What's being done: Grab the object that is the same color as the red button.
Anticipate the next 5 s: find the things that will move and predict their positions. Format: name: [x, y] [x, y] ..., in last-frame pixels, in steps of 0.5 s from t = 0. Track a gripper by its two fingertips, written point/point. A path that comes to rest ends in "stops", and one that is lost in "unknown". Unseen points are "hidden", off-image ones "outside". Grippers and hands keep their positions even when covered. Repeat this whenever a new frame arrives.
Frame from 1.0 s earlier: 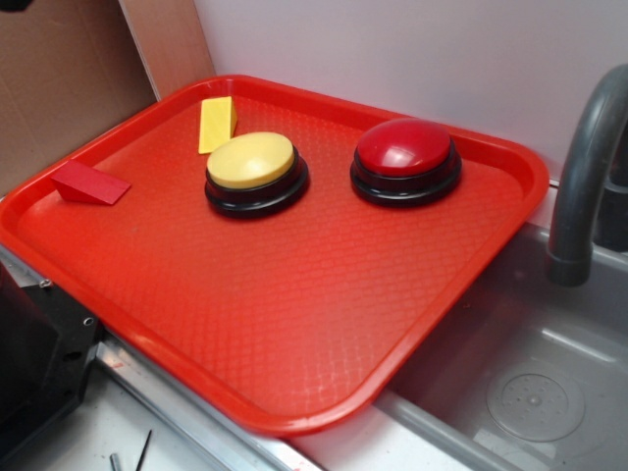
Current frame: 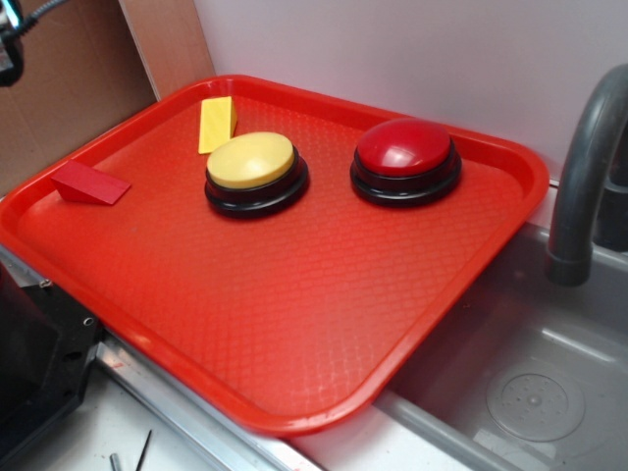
red wedge block: [88, 184] [88, 184] [88, 184] [88, 184] [88, 184] [88, 184] [92, 183] [70, 171] [40, 117] [48, 89] [52, 73]
robot's right gripper: [17, 30]/[23, 65] [82, 75]/[57, 119] [83, 75]/[57, 120] [85, 112]/[44, 160] [106, 139]/[66, 183] [109, 166]/[72, 207] [112, 172]/[78, 208] [84, 165]/[60, 198] [27, 106]/[31, 134] [32, 90]/[43, 110] [62, 60]/[74, 81]

